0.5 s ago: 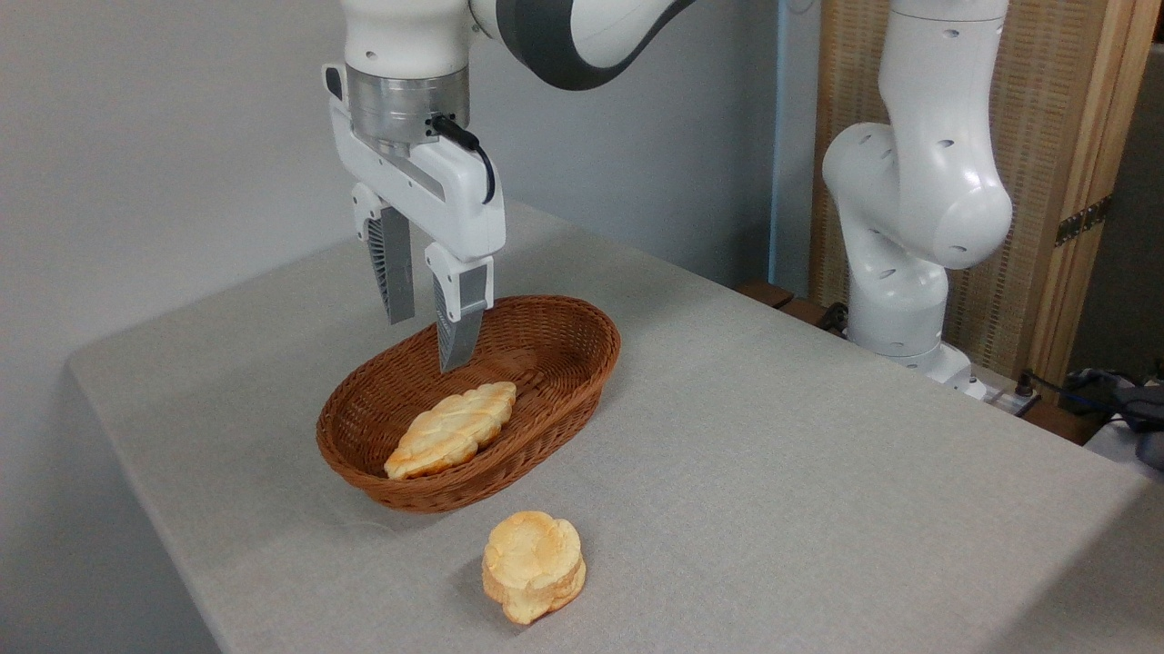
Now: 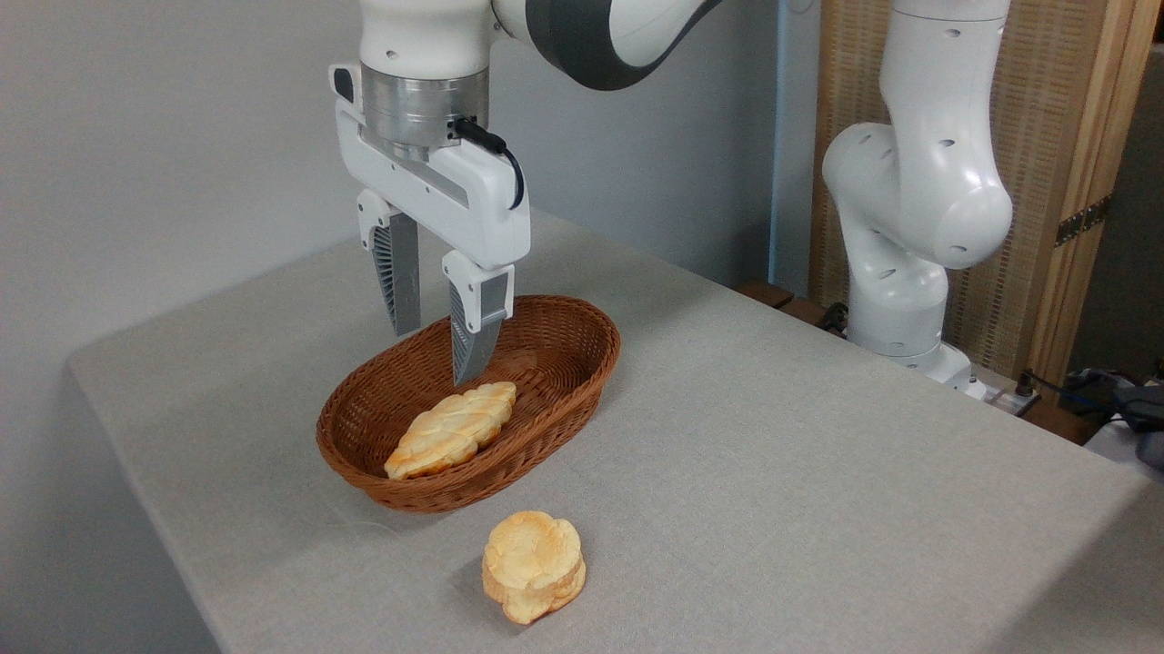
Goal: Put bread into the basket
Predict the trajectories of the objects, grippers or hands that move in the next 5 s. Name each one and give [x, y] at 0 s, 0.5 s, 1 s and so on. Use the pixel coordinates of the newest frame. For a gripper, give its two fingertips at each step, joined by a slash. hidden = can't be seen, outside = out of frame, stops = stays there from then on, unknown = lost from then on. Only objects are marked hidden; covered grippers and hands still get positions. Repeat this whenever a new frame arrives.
round golden bread roll: [533, 567] [533, 567] [533, 567] [533, 567] [533, 567] [530, 567] [523, 563] [522, 566] [531, 578] [531, 578] [505, 551]
two-finger robot gripper: [406, 332]/[467, 383] [416, 344]/[481, 397] [427, 356]/[494, 411] [460, 411]/[526, 467] [497, 476]/[563, 534] [520, 524]/[584, 580] [518, 531]/[578, 594] [518, 538]/[572, 597] [526, 552]/[558, 581] [527, 551]/[555, 577] [503, 524]/[529, 548]

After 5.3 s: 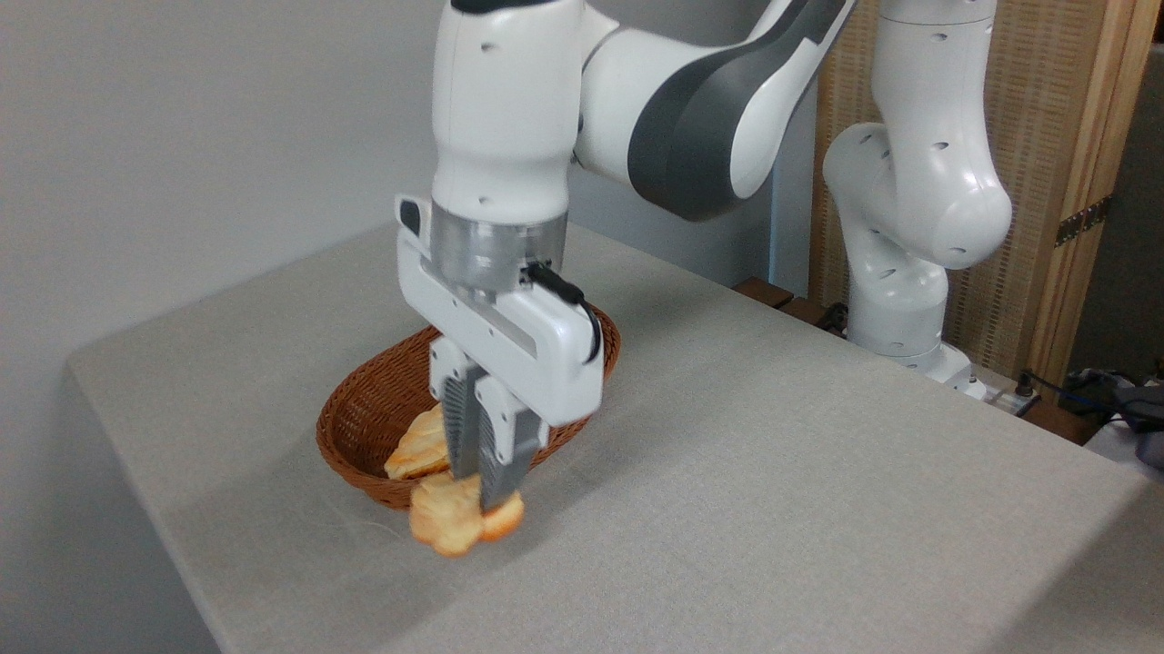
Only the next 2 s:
round golden bread roll: [466, 511] [413, 405] [409, 356] [391, 391] [400, 394]
two-finger robot gripper: [466, 485]/[493, 509] [413, 381]/[438, 403] [407, 336]/[431, 352] [407, 332]/[429, 352] [396, 331]/[449, 376]

